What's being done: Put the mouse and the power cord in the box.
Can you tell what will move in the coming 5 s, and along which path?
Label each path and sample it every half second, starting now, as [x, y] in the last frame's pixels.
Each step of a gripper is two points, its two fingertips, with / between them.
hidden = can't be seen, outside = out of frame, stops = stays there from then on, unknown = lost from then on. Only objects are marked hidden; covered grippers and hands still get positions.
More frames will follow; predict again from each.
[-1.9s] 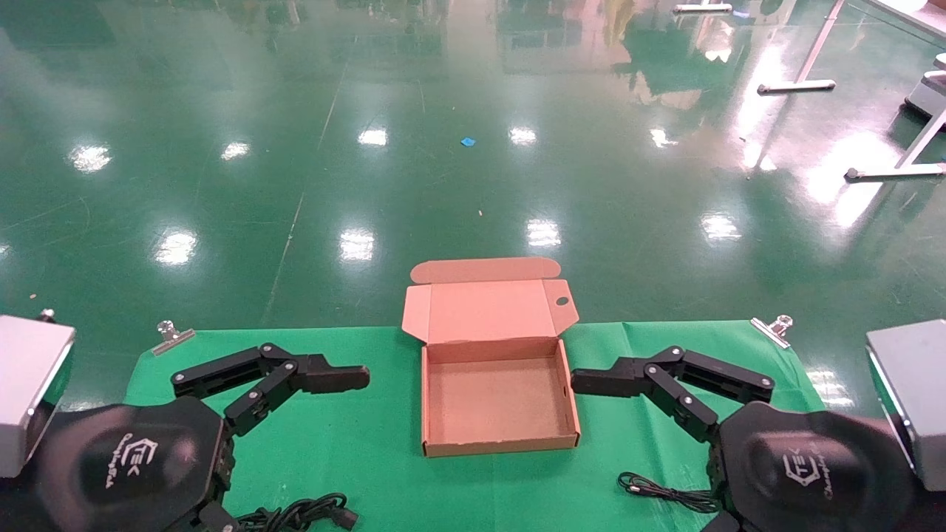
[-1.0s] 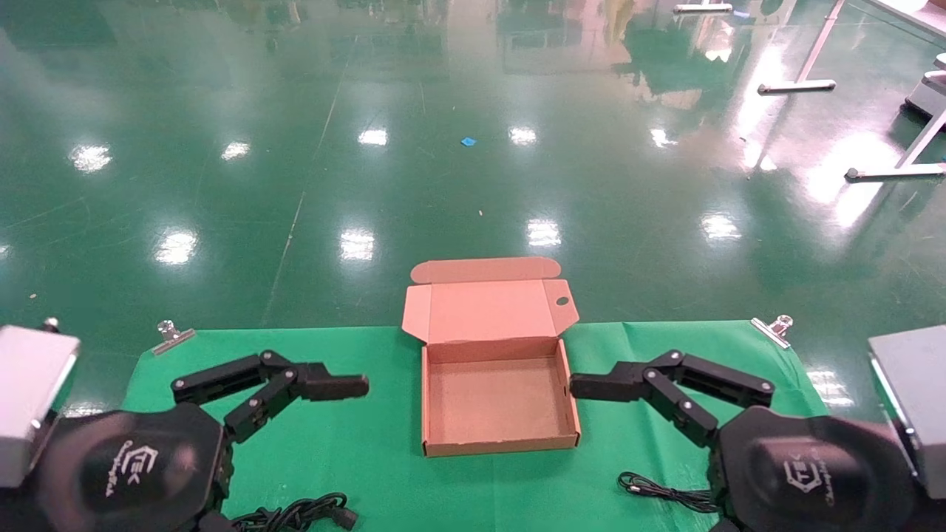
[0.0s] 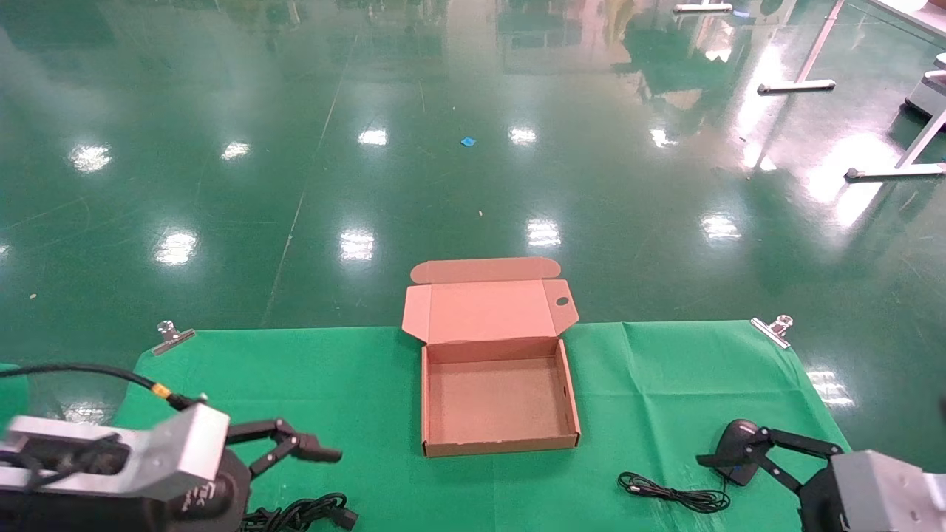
black wired mouse: [738, 452] [738, 452] [738, 452] [738, 452] [738, 452] [738, 452] [739, 448] [744, 436] [640, 380] [540, 361] [491, 386]
black bundled power cord: [284, 520] [284, 520] [284, 520] [284, 520] [284, 520] [284, 520] [285, 518] [300, 500] [336, 353] [361, 251] [371, 236]
robot's left gripper: outside/[333, 466] outside/[309, 488] [268, 524]/[276, 461] outside/[268, 479] outside/[270, 492] outside/[272, 497] outside/[272, 509] [278, 527]/[280, 511] [330, 387]/[327, 374] [383, 224]/[377, 211] [372, 240]/[367, 227]
robot's right gripper: outside/[700, 486] outside/[731, 483] [731, 528]/[710, 463] [710, 531]/[689, 468] outside/[692, 474] [707, 529]/[691, 479] [699, 516]/[691, 491] [699, 493]/[697, 486] [694, 357]/[694, 353] [541, 318]/[541, 314] [523, 378]/[523, 375]

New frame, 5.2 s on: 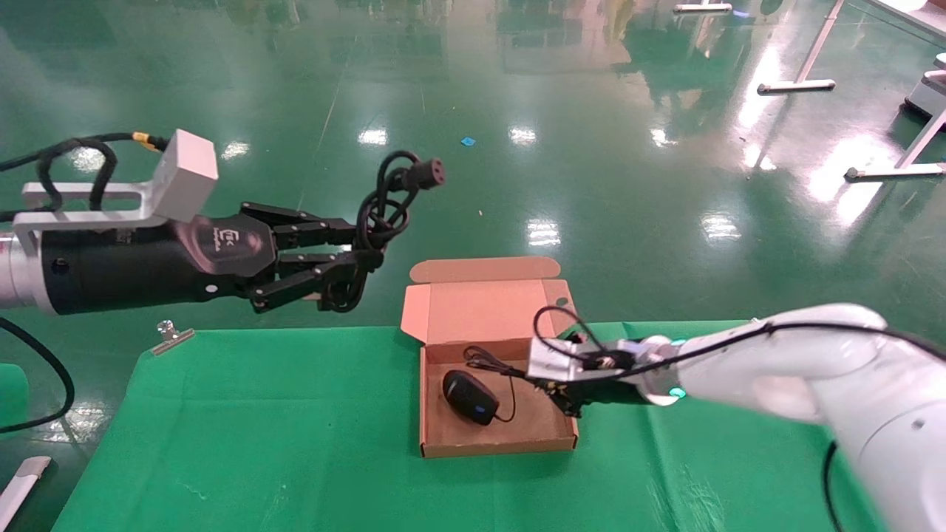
black bundled power cord: [375, 231] [409, 267] [520, 353] [520, 390] [513, 403] [510, 406] stops
robot's left gripper: [373, 258]/[368, 244] [403, 294]/[400, 279] [478, 356]/[478, 343] [503, 393]/[504, 380] [504, 398]/[505, 382] [509, 419]/[504, 384] [498, 429]/[482, 370] [458, 435]/[439, 358] [383, 490]/[377, 376] outside/[344, 404] outside/[352, 397]
robot's right gripper: [528, 386]/[528, 382] [530, 386]/[531, 379] [614, 340]/[616, 317] [685, 345]/[687, 295] [686, 350]/[688, 288] [651, 349]/[661, 285] [616, 358]/[631, 290] [593, 396]/[609, 315] [582, 504]/[587, 385] outside/[579, 438] outside/[580, 425]

